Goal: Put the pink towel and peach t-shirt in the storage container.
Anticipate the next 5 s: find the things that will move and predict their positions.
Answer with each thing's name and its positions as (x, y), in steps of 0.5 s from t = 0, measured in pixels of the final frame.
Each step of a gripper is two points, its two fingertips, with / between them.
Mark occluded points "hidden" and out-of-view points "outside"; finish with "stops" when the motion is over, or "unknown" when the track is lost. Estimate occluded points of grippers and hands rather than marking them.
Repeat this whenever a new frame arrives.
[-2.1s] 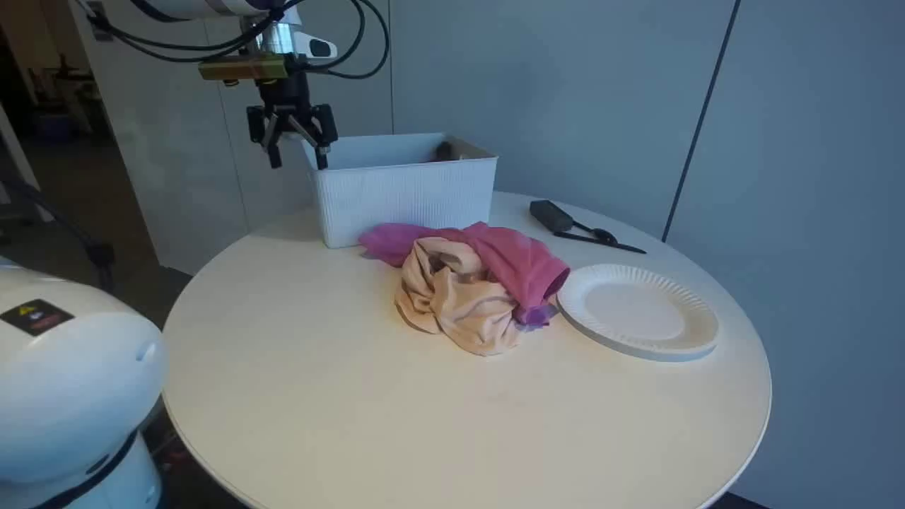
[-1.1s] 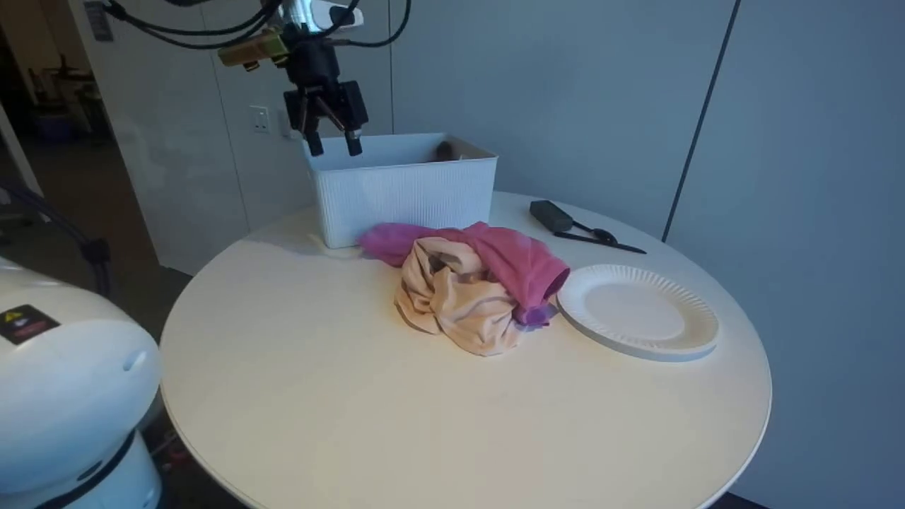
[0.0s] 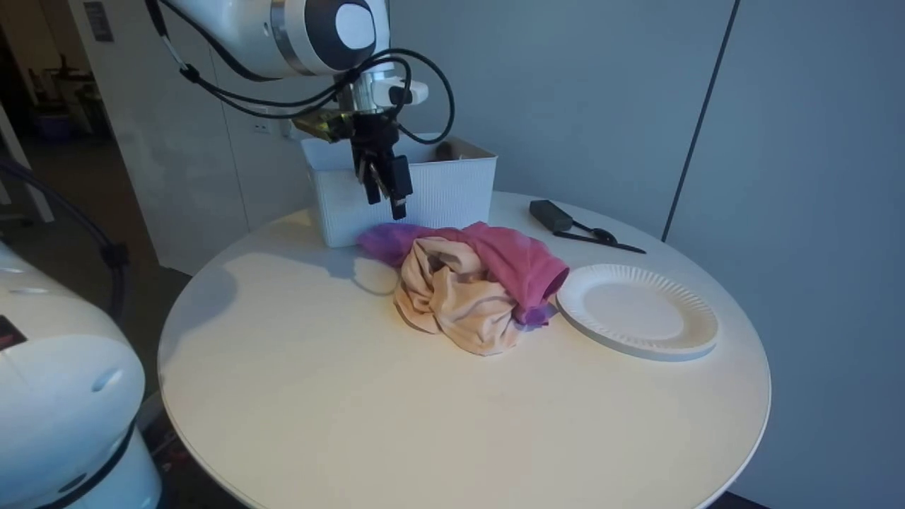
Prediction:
pink towel: (484, 263) (484, 263) (484, 263) (484, 263) (487, 264) (488, 264) (494, 258) (464, 215) (407, 149) (386, 129) (387, 146)
gripper: (401, 217)/(376, 204) (392, 233)/(378, 215) (386, 236)/(383, 219) (407, 252)/(410, 233) (416, 258)/(420, 241) (422, 251)/(424, 244) (444, 229)/(445, 227) (448, 143)/(448, 141) (388, 47)/(387, 45) (365, 21)/(362, 18) (365, 76)/(362, 72)

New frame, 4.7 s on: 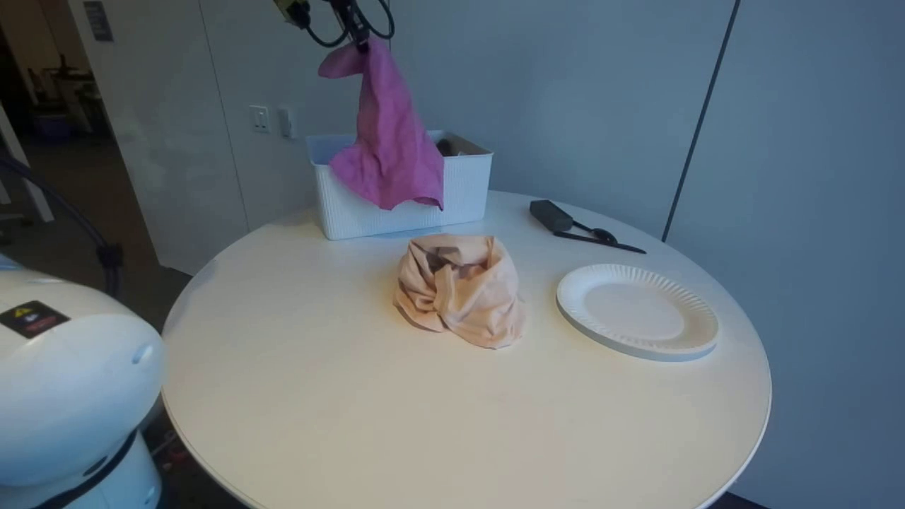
pink towel: (387, 139) (386, 152) (380, 143) (382, 135) (366, 133) (360, 138) (352, 130) (345, 147) (341, 158) stops
gripper: (365, 51)/(363, 47) (361, 80)/(359, 77) (344, 69)/(340, 67) (348, 71)/(343, 70) (342, 72)/(338, 71) (352, 84)/(347, 83) (327, 71)/(322, 70) (318, 81)/(304, 78) (342, 78)/(309, 70) (404, 72)/(368, 67) (455, 75)/(417, 75)

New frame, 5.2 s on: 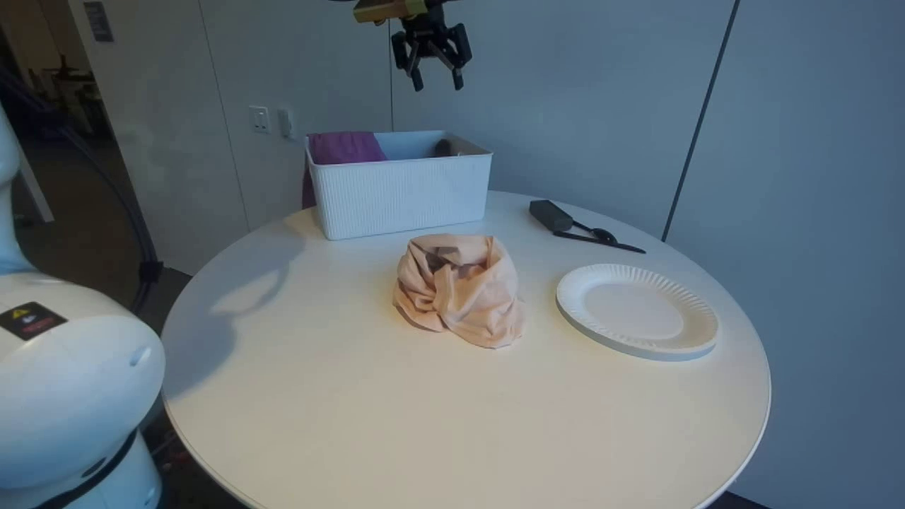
gripper: (460, 87)/(422, 89) (423, 148)/(394, 152) (345, 268)/(340, 260) (366, 298)/(366, 278) (402, 225)/(394, 203) (418, 247)/(411, 218) (416, 255)/(410, 232) (409, 256)/(405, 244) (414, 265)/(405, 245) (427, 272)/(422, 263) (428, 262)/(427, 260)

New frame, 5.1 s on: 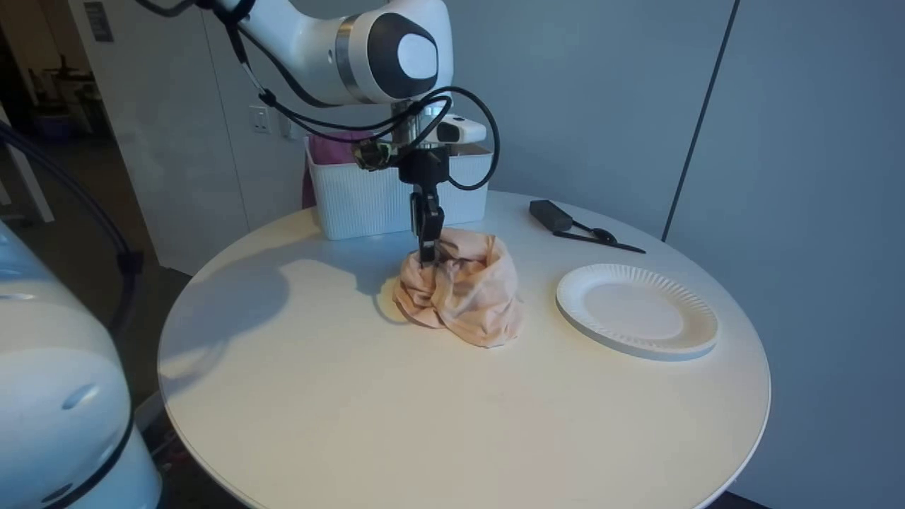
peach t-shirt: (460, 287) (457, 259) (430, 151) (397, 71) (395, 106) (408, 133) (419, 141) (414, 145) (413, 163) stops
gripper: (429, 261)/(428, 259) (451, 197)/(449, 196) (430, 59)/(428, 59) outside (390, 65)/(387, 65) (440, 79)/(437, 80) (416, 91)/(413, 92) (390, 95)/(387, 94) (381, 136)/(378, 134) (379, 154)/(376, 152) (387, 152)/(370, 141)

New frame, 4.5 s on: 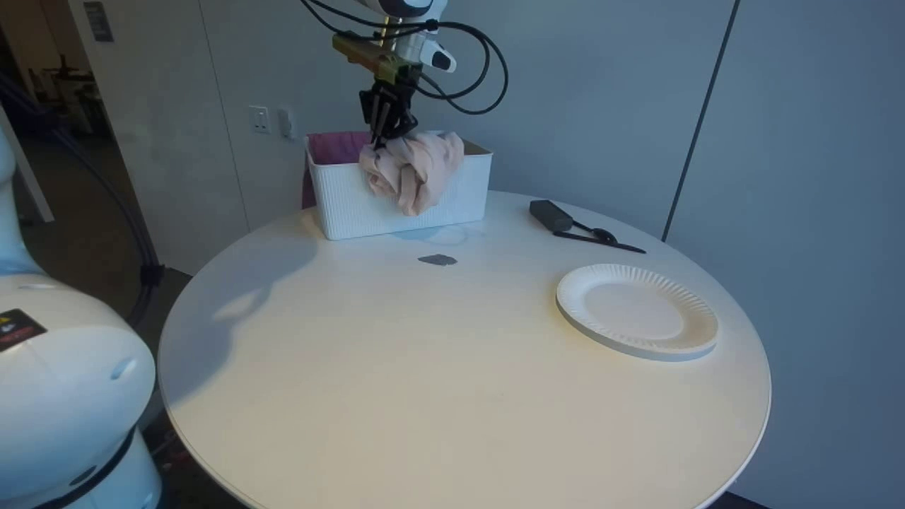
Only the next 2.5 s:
peach t-shirt: (413, 170) (415, 169) (415, 166) (405, 159) (394, 155) (394, 170)
gripper: (379, 154)/(376, 153) (388, 151)/(369, 139) (387, 139)/(375, 132) (365, 121)/(363, 119) (346, 129)/(333, 117) (371, 140)/(342, 113)

